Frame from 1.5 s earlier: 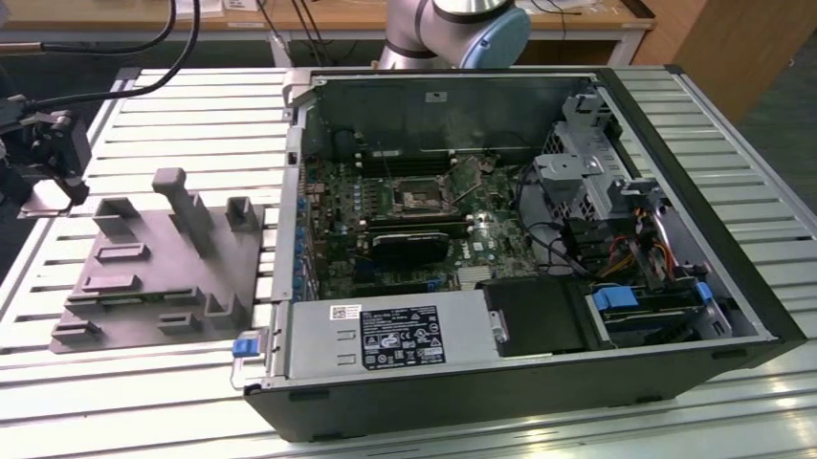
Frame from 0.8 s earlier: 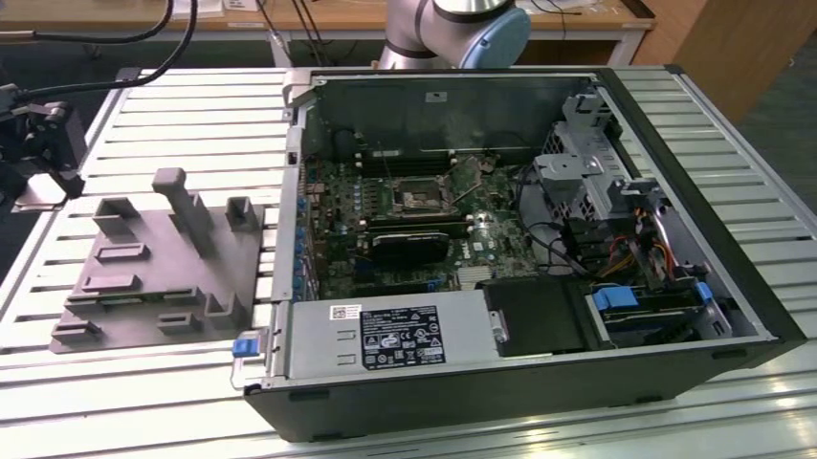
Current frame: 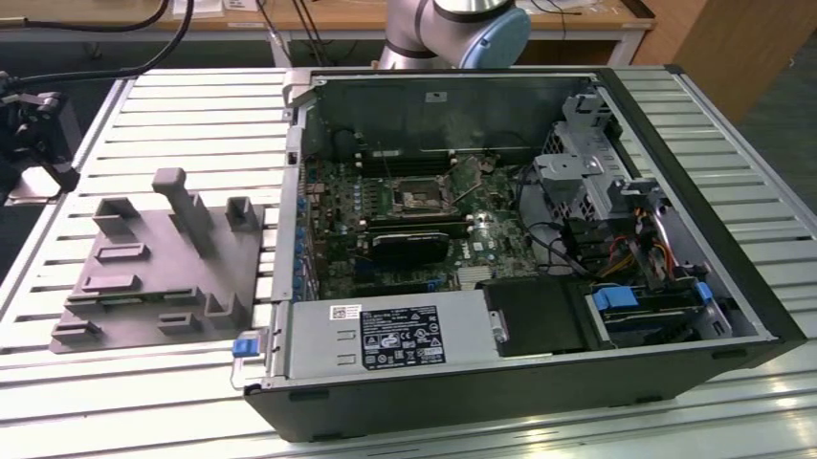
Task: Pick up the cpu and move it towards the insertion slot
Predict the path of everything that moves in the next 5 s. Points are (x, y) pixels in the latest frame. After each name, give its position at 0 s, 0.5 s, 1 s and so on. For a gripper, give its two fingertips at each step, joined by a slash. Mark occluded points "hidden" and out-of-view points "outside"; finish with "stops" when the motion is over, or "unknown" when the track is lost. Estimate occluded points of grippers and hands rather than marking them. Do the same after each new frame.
silver square CPU chip: (34, 185) (30, 181) (27, 177) (23, 173) (19, 168) (15, 163) (11, 158) (7, 152) (5, 143) (2, 134) (0, 125)
gripper: (73, 199)/(24, 200) (69, 195)/(21, 197) (66, 191)/(17, 193) (63, 187)/(14, 189) (60, 183)/(10, 185) (57, 179)/(6, 180) (53, 174)/(2, 175) (49, 168)/outside (42, 159)/outside (34, 148)/outside (24, 136)/outside

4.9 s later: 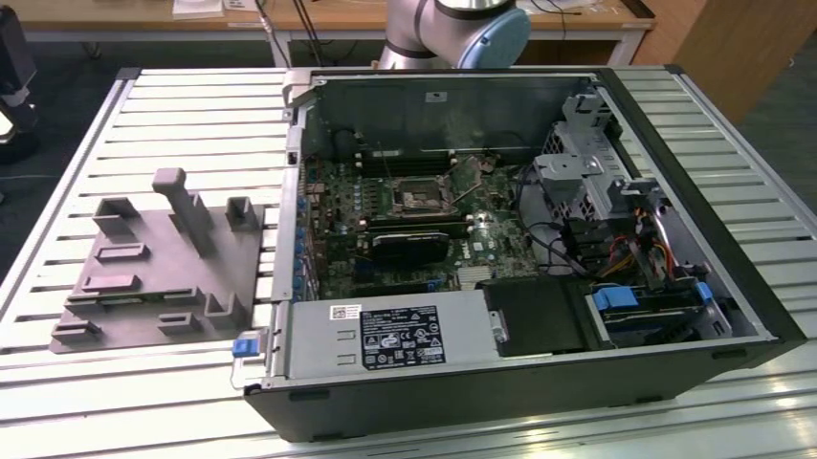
silver square CPU chip: (0, 126) (0, 119) (0, 112) (0, 105) (0, 98) (5, 96) (10, 95) (16, 94) (24, 93) (37, 92) (50, 92)
gripper: (26, 138)/outside (16, 125)/outside (8, 114)/outside (13, 114)/outside (24, 113)/outside (37, 113)/outside (49, 113)/outside (61, 112)/(3, 112) (71, 112)/(14, 112) (83, 112)/(27, 112) (94, 111)/(38, 111)

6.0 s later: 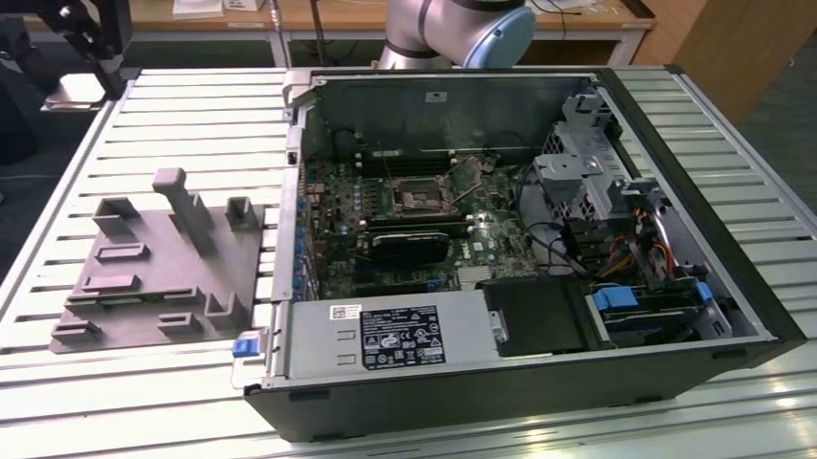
silver square CPU chip: (75, 91) (88, 90) (101, 89) (114, 89) (126, 89) (139, 88) (153, 87) (166, 86) (179, 85) (190, 85) (202, 84)
gripper: (117, 110)/(62, 110) (130, 110)/(75, 109) (142, 109)/(87, 109) (154, 108)/(100, 108) (165, 107)/(111, 107) (177, 106)/(124, 106) (191, 106)/(138, 105) (203, 104)/(150, 104) (214, 104)/(162, 103) (226, 103)/(174, 103) (236, 102)/(185, 102)

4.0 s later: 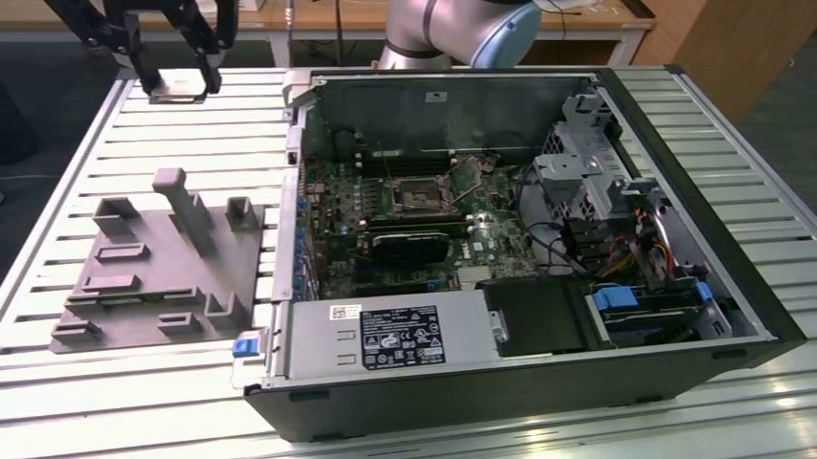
silver square CPU chip: (179, 85) (190, 85) (202, 84) (213, 83) (224, 82) (235, 81) (246, 79) (259, 79) (272, 78) (286, 77) (300, 77)
gripper: (214, 104)/(162, 103) (226, 103)/(174, 103) (236, 102)/(185, 102) (246, 101)/(195, 101) (257, 100)/(206, 100) (267, 99)/(217, 98) (277, 98)/(227, 97) (288, 95)/(239, 95) (301, 94)/(252, 94) (316, 95)/(267, 95) (329, 95)/(282, 95)

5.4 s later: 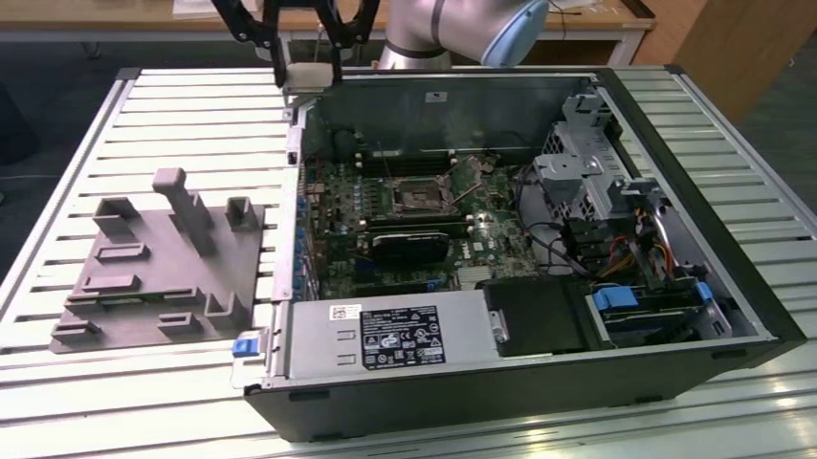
silver square CPU chip: (309, 77) (316, 77) (324, 77) (332, 77) (345, 76) (358, 76) (371, 76) (384, 75) (396, 75) (408, 75) (420, 75)
gripper: (337, 95)/(289, 95) (344, 95)/(296, 95) (349, 95)/(302, 95) (359, 94)/(312, 94) (371, 93)/(325, 92) (383, 91)/(339, 91) (397, 90)/(353, 90) (409, 90)/(365, 90) (419, 91)/(377, 91) (432, 91)/(389, 91) (443, 91)/(401, 91)

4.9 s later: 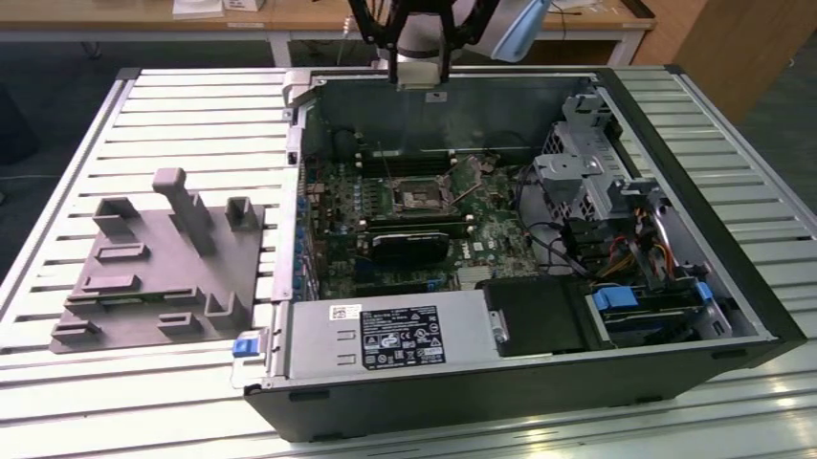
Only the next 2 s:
silver square CPU chip: (419, 75) (427, 74) (432, 73) stops
gripper: (440, 91)/(398, 91) (451, 90)/(410, 91) (451, 88)/(410, 89) (452, 86)/(412, 86) (454, 83)/(415, 83)

